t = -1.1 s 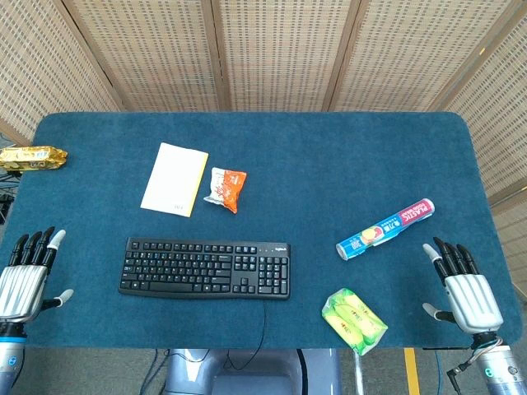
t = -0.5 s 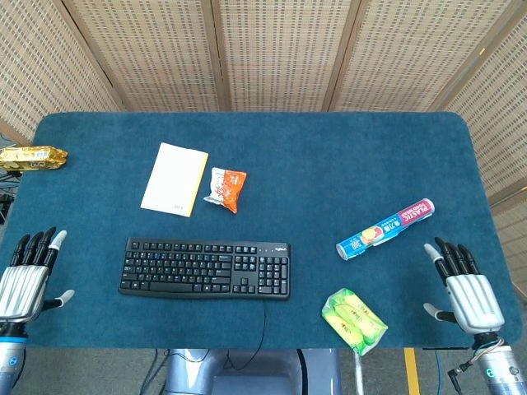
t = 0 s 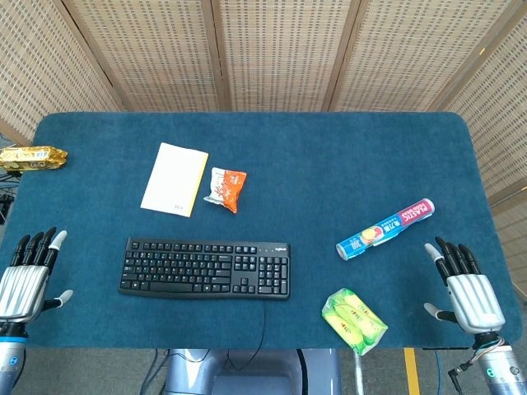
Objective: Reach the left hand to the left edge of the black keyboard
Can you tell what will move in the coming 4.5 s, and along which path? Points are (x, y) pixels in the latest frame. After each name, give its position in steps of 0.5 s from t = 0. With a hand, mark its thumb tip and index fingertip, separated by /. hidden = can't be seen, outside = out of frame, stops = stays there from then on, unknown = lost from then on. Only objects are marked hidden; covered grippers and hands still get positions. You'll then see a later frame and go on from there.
left robot hand: (71, 291)/(65, 232) (79, 280)/(70, 223) (97, 277)/(109, 237) (110, 281)/(125, 246) (115, 282)/(129, 251) (117, 284)/(131, 254) (120, 284)/(133, 255) (123, 283)/(136, 254) (113, 281)/(122, 241) (96, 277)/(95, 221)

